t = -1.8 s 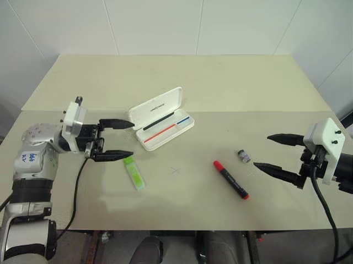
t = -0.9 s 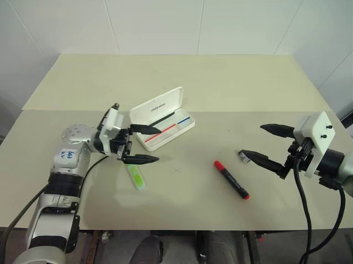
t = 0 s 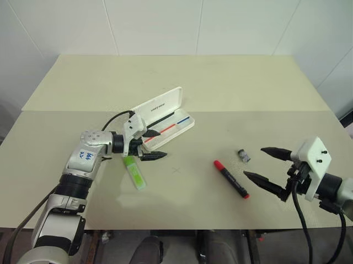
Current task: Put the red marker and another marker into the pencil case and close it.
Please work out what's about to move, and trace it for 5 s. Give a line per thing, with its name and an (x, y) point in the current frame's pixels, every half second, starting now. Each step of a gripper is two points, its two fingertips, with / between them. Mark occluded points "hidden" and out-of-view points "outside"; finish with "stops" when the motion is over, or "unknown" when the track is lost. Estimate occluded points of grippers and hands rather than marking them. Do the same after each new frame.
white pencil case: (162, 119) (162, 119) (163, 118) (169, 116) (178, 120) (182, 137) (180, 150) (180, 155) (179, 156) stops
left gripper: (161, 134)/(167, 154) (158, 138)/(163, 153) (158, 141)/(161, 148) (160, 140)/(162, 144) (164, 145)/(166, 150) (164, 161)/(165, 167) (158, 174)/(160, 179) (158, 177)/(158, 182) (159, 177)/(158, 182) (161, 172)/(157, 189) (165, 168)/(159, 195)
right gripper: (260, 149)/(243, 172) (267, 150)/(249, 173) (273, 150)/(254, 174) (280, 147)/(260, 171) (278, 149)/(259, 177) (266, 163)/(251, 195) (264, 168)/(251, 200) (266, 169)/(252, 200) (267, 168)/(252, 199) (267, 168)/(252, 198) (266, 167)/(251, 196)

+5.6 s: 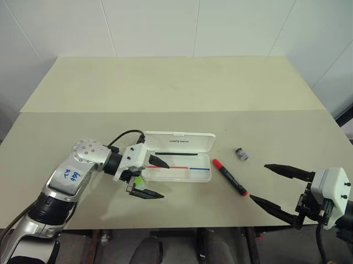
red and black marker: (229, 177) (229, 177) (229, 177) (229, 177) (229, 177) (229, 177) (226, 178) (235, 169) (236, 161) (223, 164) (206, 164)
green highlighter: (134, 172) (134, 172) (134, 172) (133, 172) (131, 173) (131, 173) (131, 173) (131, 173) (130, 173) (128, 174) (127, 175)
left gripper: (169, 168)/(164, 197) (185, 170)/(177, 204) (184, 165)/(185, 196) (173, 161)/(176, 190) (157, 161)/(160, 190) (148, 158)/(150, 187) (136, 153)/(138, 182) (124, 145)/(126, 173) (121, 143)/(122, 170) (123, 144)/(124, 171) (126, 145)/(127, 173)
right gripper: (264, 166)/(249, 195) (253, 162)/(237, 186) (243, 165)/(224, 183) (239, 170)/(220, 185) (237, 172)/(219, 187) (236, 173)/(219, 187) (231, 176)/(222, 183) (239, 168)/(233, 173) (239, 160)/(234, 166) (226, 161)/(223, 169) (210, 160)/(208, 171)

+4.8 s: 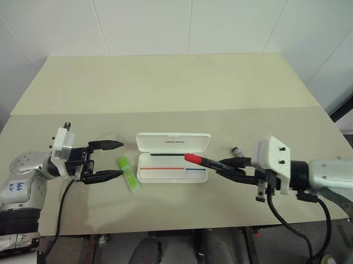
red and black marker: (215, 165) (197, 162) (181, 159) (165, 156) stops
left gripper: (124, 144)/(124, 172) (127, 146)/(129, 174) (129, 147)/(132, 175) (131, 147)/(135, 175) (133, 146)/(136, 174) (135, 143)/(138, 172) (137, 142)/(140, 171) (139, 143)/(142, 171) (139, 149)/(145, 178) (126, 151)/(140, 176) (101, 156)/(124, 175)
right gripper: (218, 161)/(216, 172) (200, 158)/(199, 168) (185, 155)/(184, 164) (169, 152)/(169, 160) (167, 150)/(167, 164) (165, 147)/(166, 168) (169, 147)/(168, 172) (180, 151)/(175, 176) (203, 146)/(196, 169) (210, 160)/(208, 189) (213, 168)/(215, 195)

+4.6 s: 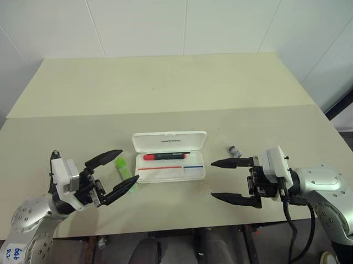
green highlighter: (127, 175) (127, 175) (127, 175) (127, 175) (127, 175) (127, 175) (127, 175) (127, 175) (127, 175) (127, 176) (117, 172)
left gripper: (123, 151)/(139, 175) (96, 158)/(120, 174) (95, 172)/(119, 184) (99, 166)/(124, 174) (99, 169)/(124, 174) (100, 167)/(126, 169) (103, 167)/(130, 167) (105, 165)/(130, 165) (106, 162)/(130, 162) (111, 165)/(132, 165) (112, 163)/(124, 163)
right gripper: (211, 164)/(211, 194) (214, 169)/(216, 196) (211, 169)/(211, 195) stops

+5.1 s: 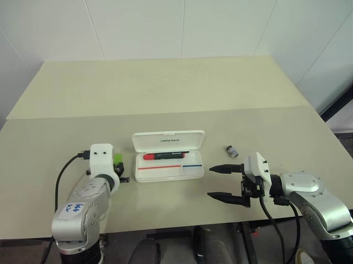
green highlighter: (115, 172) (104, 155) (104, 128) (123, 118) (148, 129) (156, 147) (159, 163) (158, 166) (159, 167) (159, 170) (160, 174)
left gripper: (111, 162)/(122, 162) (103, 145)/(115, 146) (107, 115)/(118, 122) (129, 105)/(138, 115) (157, 117)/(163, 130) (166, 138)/(170, 151) (169, 155)/(172, 167) (167, 158)/(170, 169) (167, 159)/(171, 171) (174, 155)/(178, 174) (182, 152)/(185, 176)
right gripper: (209, 169)/(207, 194) (215, 169)/(212, 192) (232, 164)/(228, 191) (248, 166)/(244, 196) (255, 179)/(253, 211) (260, 183)/(255, 215) (260, 174)/(250, 201) (257, 174)/(247, 200) (254, 174)/(244, 199) (253, 174)/(243, 198) (252, 173)/(242, 197)

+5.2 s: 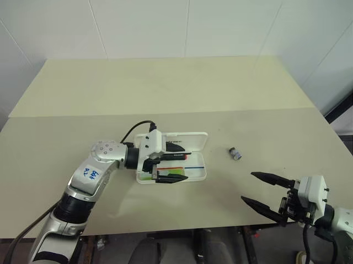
small purple and black eraser: (234, 152) (234, 152) (234, 152) (234, 152) (233, 153) (232, 153) (232, 150) (212, 158) (195, 165) (189, 171) (188, 170)
left gripper: (185, 150)/(188, 177) (194, 151)/(196, 182) (188, 153)/(192, 184) (184, 151)/(191, 180) (183, 149)/(191, 179) (184, 148)/(192, 178) (181, 147)/(189, 177) (165, 147)/(172, 177) (148, 152)/(152, 183) (141, 153)/(145, 185) (142, 151)/(146, 183)
right gripper: (251, 173)/(241, 196) (249, 155)/(236, 173) (238, 141)/(223, 154) (236, 142)/(221, 153) (237, 146)/(223, 155) (233, 150)/(227, 153) (231, 146)/(226, 151) (209, 153)/(206, 161) (191, 160)/(190, 168) (185, 167)/(184, 175) (183, 166)/(183, 174)

